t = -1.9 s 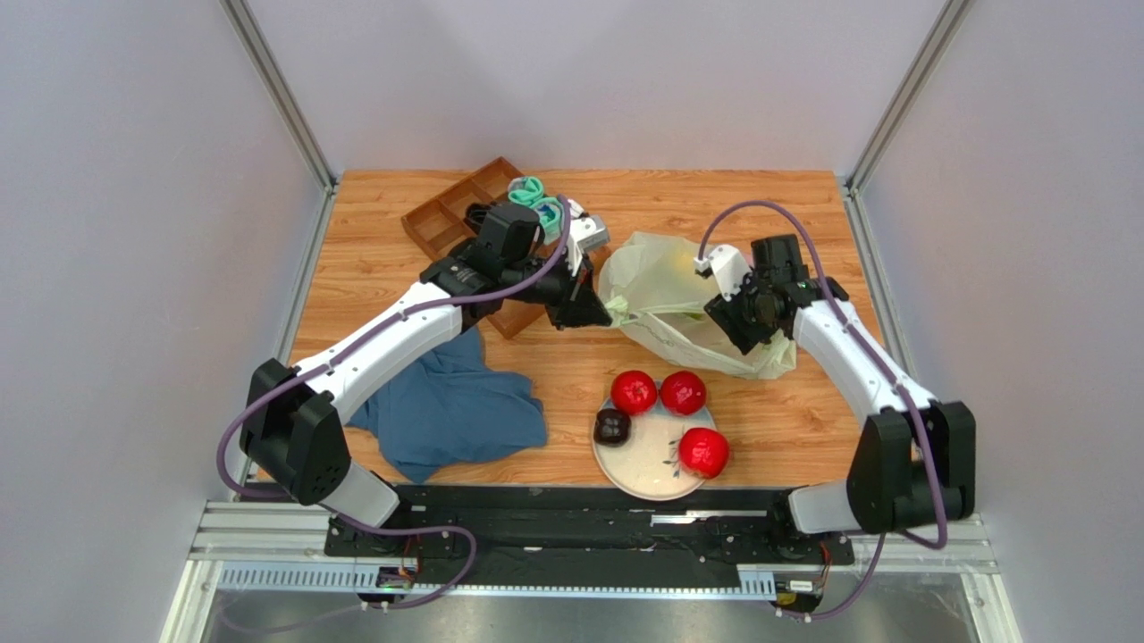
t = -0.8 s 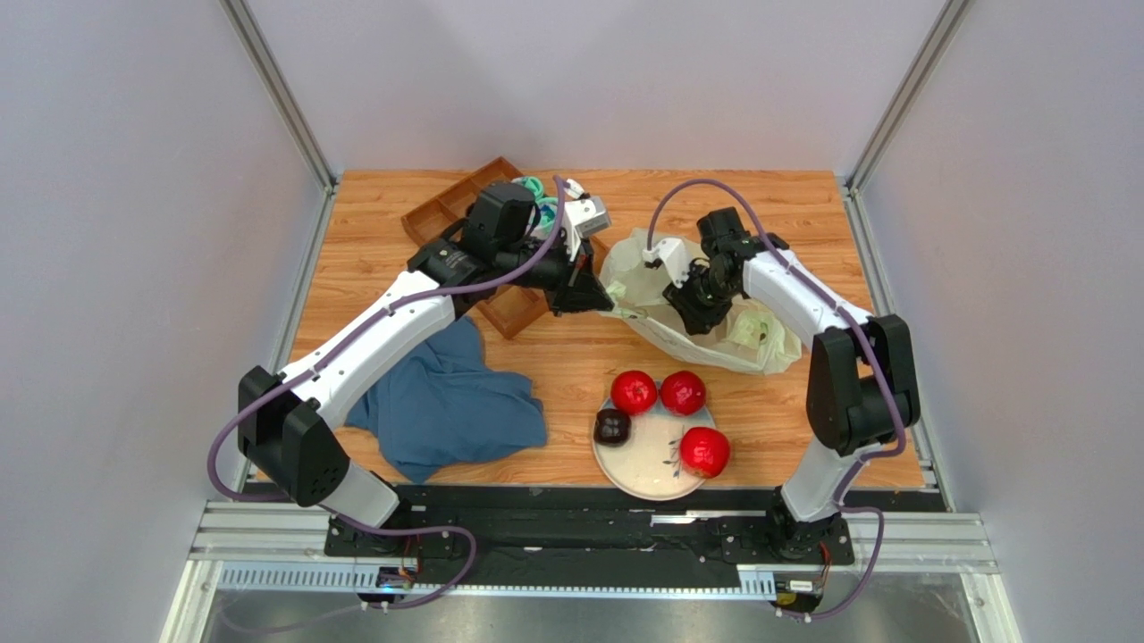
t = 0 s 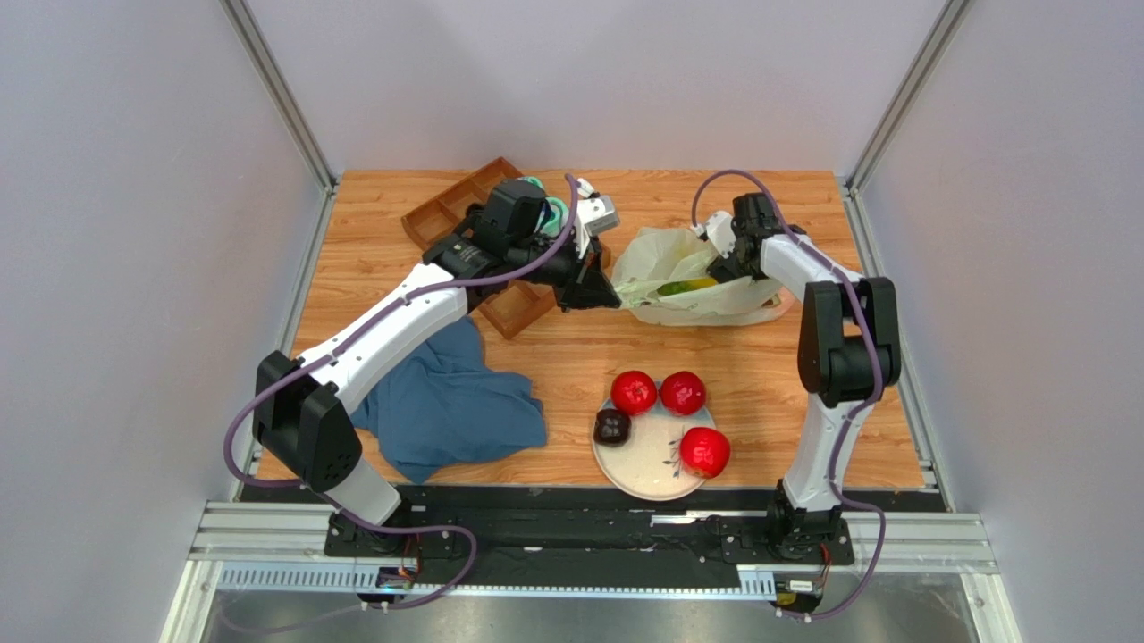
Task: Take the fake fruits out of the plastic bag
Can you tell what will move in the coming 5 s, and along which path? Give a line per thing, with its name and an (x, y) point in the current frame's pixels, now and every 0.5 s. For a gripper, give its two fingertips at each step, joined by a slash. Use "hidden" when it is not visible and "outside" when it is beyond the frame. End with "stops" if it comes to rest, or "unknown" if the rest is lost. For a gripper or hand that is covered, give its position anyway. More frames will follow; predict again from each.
pale green plastic bag: (699, 280) (713, 284) (719, 283) (720, 283) (722, 285) (723, 285) (730, 278) (728, 275) (721, 281) stops
orange fruit: hidden hidden hidden hidden hidden hidden (742, 229) (697, 286) (661, 432) (652, 454) (650, 452)
yellow banana bunch: (708, 282) (726, 282) (727, 285) (730, 288) (730, 288) (729, 284) (737, 276) hidden (738, 279) stops
green grape bunch: (679, 289) (695, 288) (697, 288) (701, 294) (707, 295) (712, 297) (707, 287) hidden (710, 295) stops
small red fruit: (774, 298) hidden hidden hidden hidden hidden (774, 259) hidden (770, 268) stops
robot's left gripper: (621, 303)/(621, 303) (626, 292)/(626, 292) (631, 284)/(631, 284) (634, 283)/(634, 283) (639, 290)/(639, 290) (642, 294)/(642, 294) (641, 285)/(641, 285) (633, 278)/(633, 278) (621, 278)/(621, 278) (614, 291)/(614, 291) (615, 293)/(615, 293)
robot's right gripper: (754, 299)/(780, 272) (768, 304)/(779, 294) (739, 262)/(751, 252) (775, 321)/(791, 306) (779, 322)/(801, 291) (795, 328)/(811, 297) (730, 253)/(757, 229) (686, 287)/(707, 264) (668, 474)/(657, 432) (672, 470)/(654, 423) (660, 382)/(665, 324)

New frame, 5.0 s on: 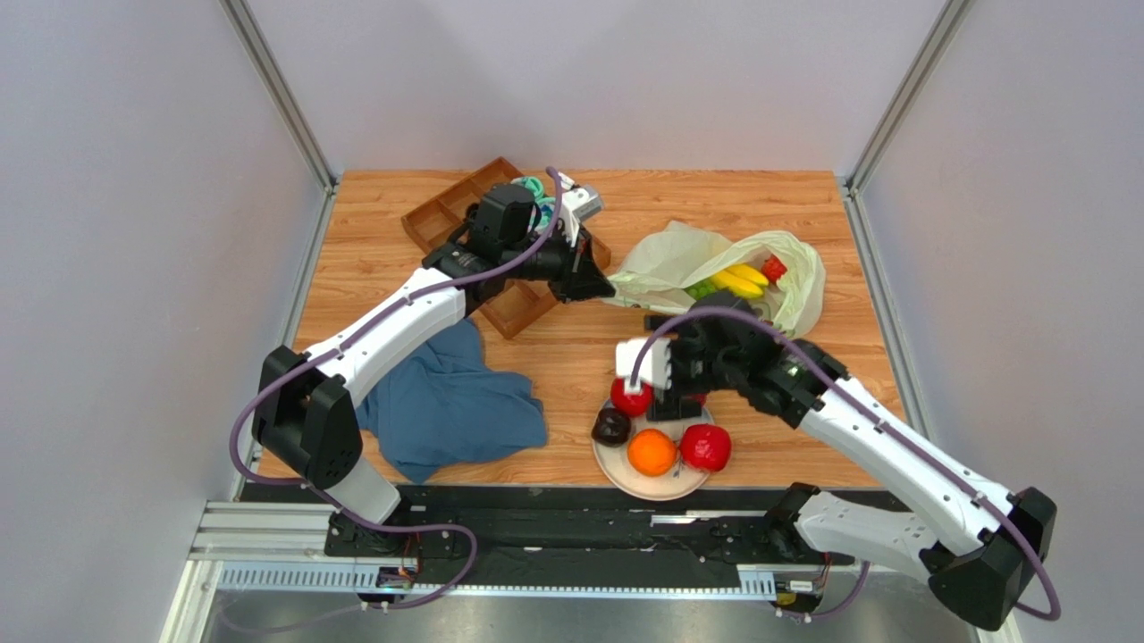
yellow banana bunch: (740, 280) (731, 287) (724, 291) (712, 274) (715, 261) (718, 271) stops
green grape bunch: (708, 295) (702, 301) (692, 300) (681, 288) (684, 279) (696, 286) stops
small red fruit: (772, 270) hidden hidden hidden (738, 259) hidden (729, 261) hidden hidden hidden hidden
robot's left gripper: (615, 291)/(615, 291) (608, 304)/(608, 304) (600, 309)/(600, 309) (603, 313)/(603, 313) (612, 308)/(612, 308) (623, 298)/(623, 298) (617, 311)/(617, 311) stops
robot's right gripper: (658, 396)/(657, 338) (704, 279)/(730, 256) (750, 304)/(767, 296) (736, 275)/(776, 256) (754, 261)/(766, 254) (728, 250)/(740, 242) (716, 316)/(731, 306) (711, 334)/(730, 323) (718, 295)/(742, 271) (729, 294)/(747, 258) (725, 290)/(735, 267)

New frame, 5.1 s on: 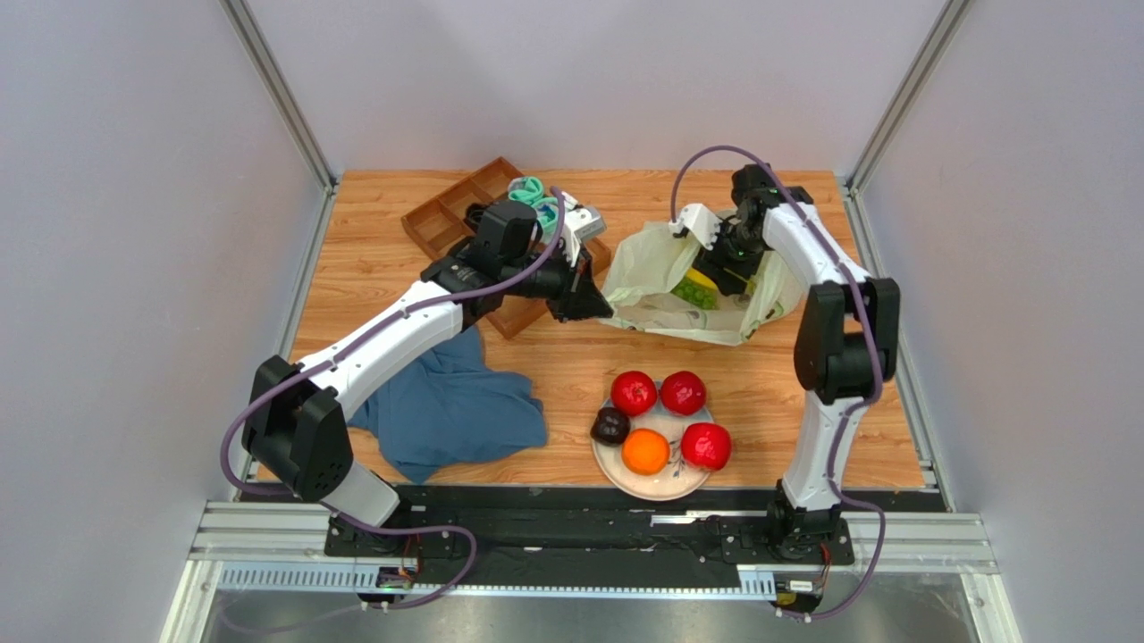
yellow banana bunch: (717, 280) (713, 314) (715, 330) (678, 365) (636, 472) (633, 497) (642, 489) (647, 481) (655, 489) (659, 498) (658, 498)
green grape bunch: (695, 293) hidden (674, 295) (672, 298) stops
small red fruit: hidden (779, 298) hidden hidden hidden (761, 330) (761, 330) (761, 327) (761, 327) hidden hidden
robot's left gripper: (613, 312)/(613, 312) (624, 290)/(624, 290) (609, 224)/(609, 224) (614, 225)/(614, 225) (588, 223)/(588, 223) (578, 244)/(578, 244) (581, 242)/(581, 242) (584, 246)/(584, 246) (585, 248)/(585, 248) (587, 250)/(587, 250) (581, 239)/(581, 239)
robot's right gripper: (726, 291)/(736, 267) (729, 332)/(736, 304) (747, 370)/(756, 344) (718, 397)/(714, 360) (678, 504)/(656, 475) (678, 516)/(662, 489) (686, 511)/(679, 484) (682, 501)/(680, 479) (682, 495)/(681, 458) (670, 473)/(668, 431) (674, 452)/(662, 393)

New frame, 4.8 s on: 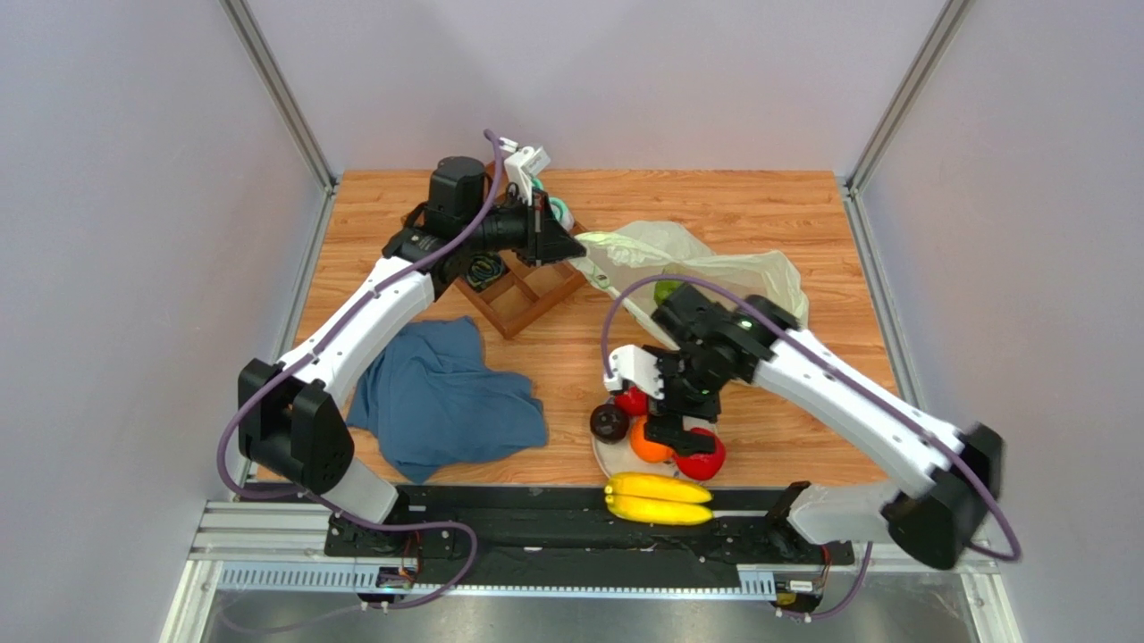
orange fruit: (652, 439) (654, 445) (654, 445) (654, 445) (654, 445) (654, 445) (654, 444) (654, 438) (656, 428) (657, 419) (659, 416)
yellow banana bunch: (658, 498) (658, 498) (658, 498) (658, 498) (658, 498) (658, 498) (654, 504) (651, 494) (654, 480) (658, 471) (660, 467)
robot's left gripper: (585, 249)/(585, 249) (554, 219)/(561, 223) (516, 218)/(524, 221) (516, 218)/(523, 222) (518, 221)/(525, 224) (518, 235)/(525, 238) stops
robot's right gripper: (680, 455)/(677, 400) (629, 462)/(604, 429) (602, 474)/(578, 457) (599, 481)/(575, 467) (628, 490)/(597, 470) (622, 500)/(599, 489) (611, 494)/(605, 492) (609, 482)/(604, 479) (611, 469)/(605, 467) (618, 458)/(613, 455) (643, 471)/(595, 446)

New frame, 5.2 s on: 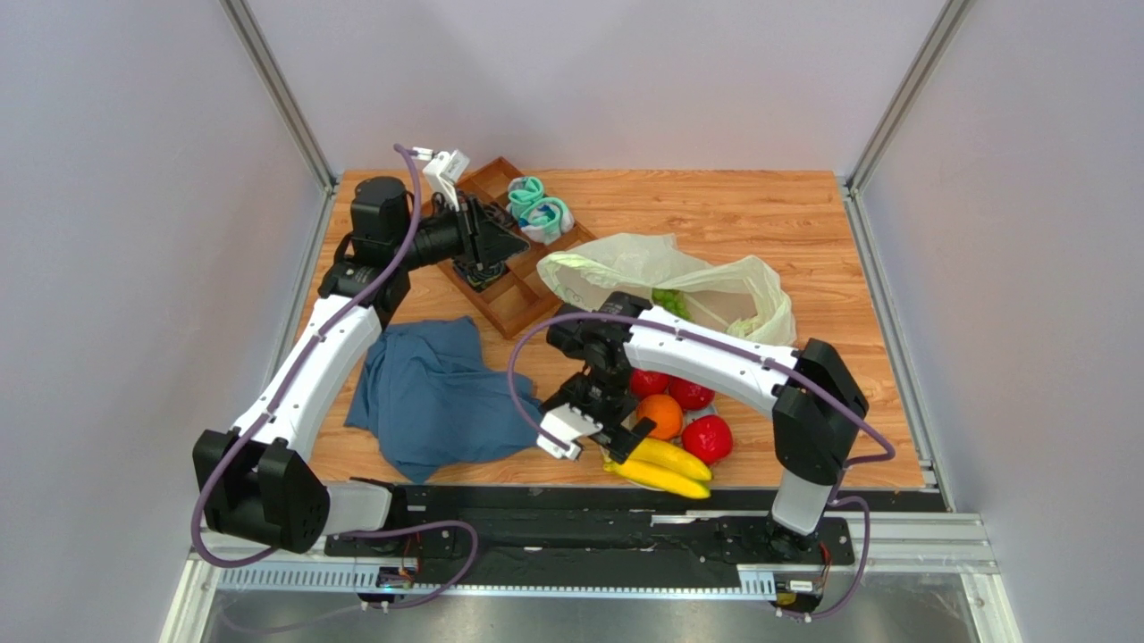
pale green plastic bag: (676, 302) (676, 307) (676, 311) (676, 320) (679, 330) (681, 330) (693, 299) (690, 338) (702, 331) (701, 321) (693, 299)
green grape bunch: (674, 314) hidden (676, 320) (684, 332) (690, 341) (690, 343) hidden (689, 351) (674, 331) (675, 323) (662, 305)
robot's left gripper: (520, 240)/(527, 242) (524, 225)/(533, 229) (555, 258)/(565, 265) (559, 262)/(581, 285) (563, 274)/(574, 317) (580, 299)/(583, 345) (621, 245)/(621, 245) (607, 329)/(607, 329) (619, 299)/(619, 299) stops
robot's right gripper: (628, 453)/(582, 423) (658, 383)/(642, 323) (690, 334)/(708, 307) (723, 376)/(748, 346) (727, 395)/(757, 359) (729, 399)/(761, 363) (742, 337)/(776, 307) (750, 402)/(783, 372) (723, 358)/(734, 345) (738, 346)/(759, 323) (740, 322)/(772, 290)

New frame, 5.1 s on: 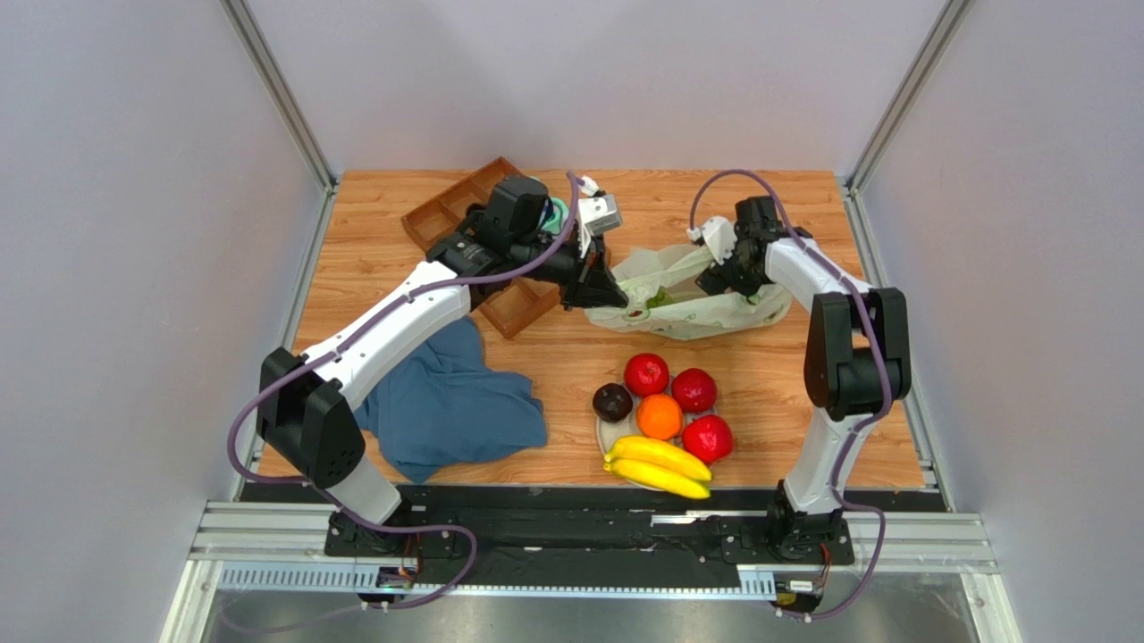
pale green plastic bag: (692, 295) (683, 280) (684, 276) (685, 278) (686, 283) (665, 304) (663, 304) (663, 291) (677, 292) stops
green grape bunch: (660, 302) (665, 290) (677, 296) (670, 298) (654, 297) (642, 318) (647, 318) (636, 309) hidden hidden hidden
small red fruit: hidden (701, 246) (715, 254) (720, 264) (723, 274) hidden (701, 284) hidden hidden hidden hidden
robot's left gripper: (628, 302)/(628, 302) (631, 307)/(631, 307) (635, 300)/(635, 300) (622, 308)/(622, 308) (623, 301)/(623, 301) (591, 316)/(591, 316) (591, 321)/(591, 321) (589, 323)/(589, 323) (590, 324)/(590, 324) (599, 307)/(599, 307) (596, 295)/(596, 295)
robot's right gripper: (735, 313)/(768, 281) (711, 268)/(725, 257) (720, 294)/(726, 288) (703, 279)/(726, 266) (695, 276)/(704, 273) (702, 313)/(721, 307) (681, 277)/(701, 267) (692, 282)/(720, 259) (716, 307)/(734, 292) (692, 269)/(698, 263) (671, 268)/(677, 263)

